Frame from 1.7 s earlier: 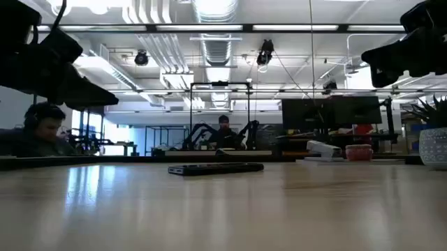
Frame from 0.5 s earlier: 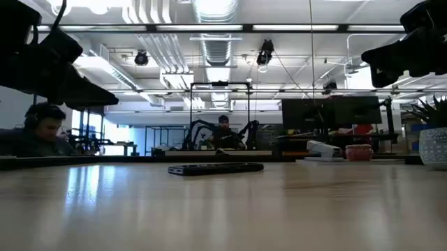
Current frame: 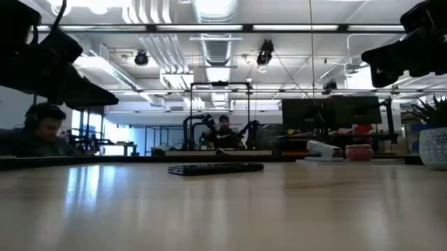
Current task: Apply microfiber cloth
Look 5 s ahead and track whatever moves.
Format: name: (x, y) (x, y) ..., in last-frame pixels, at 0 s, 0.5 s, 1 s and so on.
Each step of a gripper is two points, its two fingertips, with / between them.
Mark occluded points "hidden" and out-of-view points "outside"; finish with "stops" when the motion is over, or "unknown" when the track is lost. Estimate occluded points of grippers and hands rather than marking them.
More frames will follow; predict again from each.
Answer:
left gripper: (118, 101)/(115, 98) (118, 101)/(115, 98) (118, 101)/(115, 98) (119, 89)/(118, 89) (121, 58)/(124, 65) (123, 28)/(129, 40) (154, 72)/(164, 76) (193, 136)/(207, 125) (210, 166)/(210, 157) (216, 172)/(210, 162) (217, 172)/(211, 162)
right gripper: (362, 56)/(365, 59) (362, 55)/(364, 57) (361, 54)/(364, 56) (361, 47)/(364, 49) (360, 30)/(363, 34) (360, 14)/(363, 18) (340, 17)/(343, 21) (316, 25)/(319, 28) (299, 45)/(302, 48) (292, 56)/(295, 58) outside

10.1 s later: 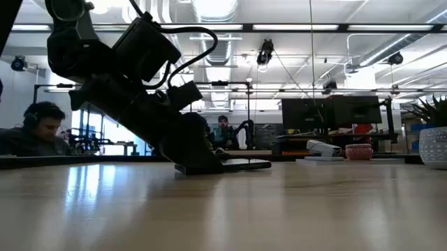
black smartphone: (223, 166) (223, 166) (223, 166) (223, 165) (217, 167) (209, 168) (192, 168) (186, 154) (181, 106) (175, 70) (171, 51)
clear spray bottle: hidden hidden hidden (339, 91) (309, 92) (300, 96) stops
left gripper: (223, 172)/(215, 160) (223, 172)/(215, 160) (223, 171)/(215, 160) (221, 170)/(215, 159) (211, 172)/(210, 162) (200, 173)/(202, 162) (177, 175)/(180, 161) (149, 164)/(167, 142) (135, 124)/(154, 95) (135, 91)/(144, 64) (136, 70)/(141, 44)
right gripper: outside outside outside (315, 21)/(321, 16) (284, 29)/(287, 23) (272, 33)/(267, 29) outside outside (332, 86)/(320, 59) (285, 62)/(279, 48) (224, 29)/(226, 33)

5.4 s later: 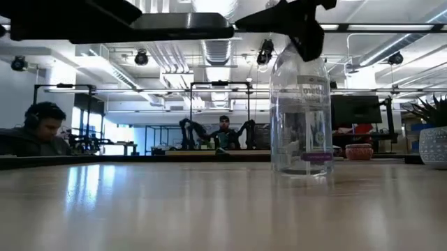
black smartphone: (170, 27) (171, 18) (173, 9) (175, 0) (183, 7) (183, 0) (191, 19) (198, 38) (220, 49) (224, 54) (227, 52)
left gripper: (130, 39)/(142, 14) (124, 26)/(134, 9) (118, 13)/(126, 5) (112, 0)/(119, 0) (115, 10)/(115, 0) (102, 47)/(119, 24) (119, 38)/(122, 29) (137, 29)/(126, 33) (161, 77)/(147, 57) (176, 97)/(170, 86) (181, 92)/(176, 83)
right gripper: (235, 24)/(237, 29) (245, 16)/(249, 20) (255, 8)/(261, 10) (265, 0)/(272, 0) (248, 0)/(255, 0) (248, 0)/(255, 0) (250, 2)/(256, 3) (253, 3)/(257, 7) (261, 2)/(265, 6) (262, 6)/(266, 10) (267, 4)/(275, 8)

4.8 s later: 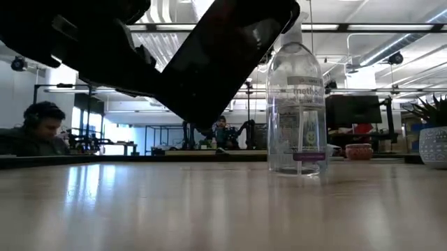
black smartphone: (225, 54) (231, 48) (225, 58) (206, 58) (206, 71) (214, 79) (209, 67) (192, 52) (181, 71) (175, 83) (172, 86)
clear spray bottle: (295, 97) (295, 97) (295, 97) (295, 97) (293, 96) (278, 93) (267, 89) (260, 86) (242, 82) (233, 79) (213, 68)
left gripper: (177, 94)/(172, 85) (185, 89)/(180, 81) (193, 91)/(189, 83) (188, 87)/(185, 81) (198, 96)/(195, 91) (213, 106)/(210, 101) (211, 96)/(208, 91) (197, 84)/(194, 79) (178, 102)/(176, 96) (168, 118)/(166, 113) (167, 123)/(165, 117)
right gripper: (262, 6)/(266, 10) (274, 2)/(288, 5) outside (326, 21)/(330, 22) (314, 71)/(318, 73) (302, 83)/(306, 86) (292, 86)/(295, 89) (283, 102)/(286, 105) (275, 115)/(278, 119) (260, 105)/(263, 109) (261, 74)/(265, 78)

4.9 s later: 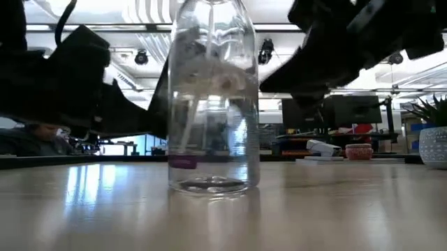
black smartphone: (175, 92) (163, 64) (153, 15) (143, 0) (138, 0) (140, 0) (140, 0) (141, 0) (142, 0) (144, 3) (146, 7)
clear spray bottle: (214, 68) (211, 68) (211, 68) (211, 68) (210, 68) (208, 68) (207, 68) (203, 67) (199, 67) stops
left gripper: (169, 128)/(167, 123) (158, 100)/(156, 95) (159, 52)/(156, 47) (135, 18)/(133, 14) (127, 13)/(126, 9) (133, 17)/(131, 12) (133, 17)/(132, 12) (135, 20)/(133, 15) (136, 23)/(134, 18) (139, 28)/(136, 23) (141, 32)/(139, 27)
right gripper: (259, 86)/(263, 90) (269, 27)/(272, 31) (241, 0)/(246, 0) outside outside (213, 0)/(220, 0) (213, 0)/(220, 0) (210, 0)/(217, 0) (208, 0)/(215, 0) (206, 0)/(213, 0) outside

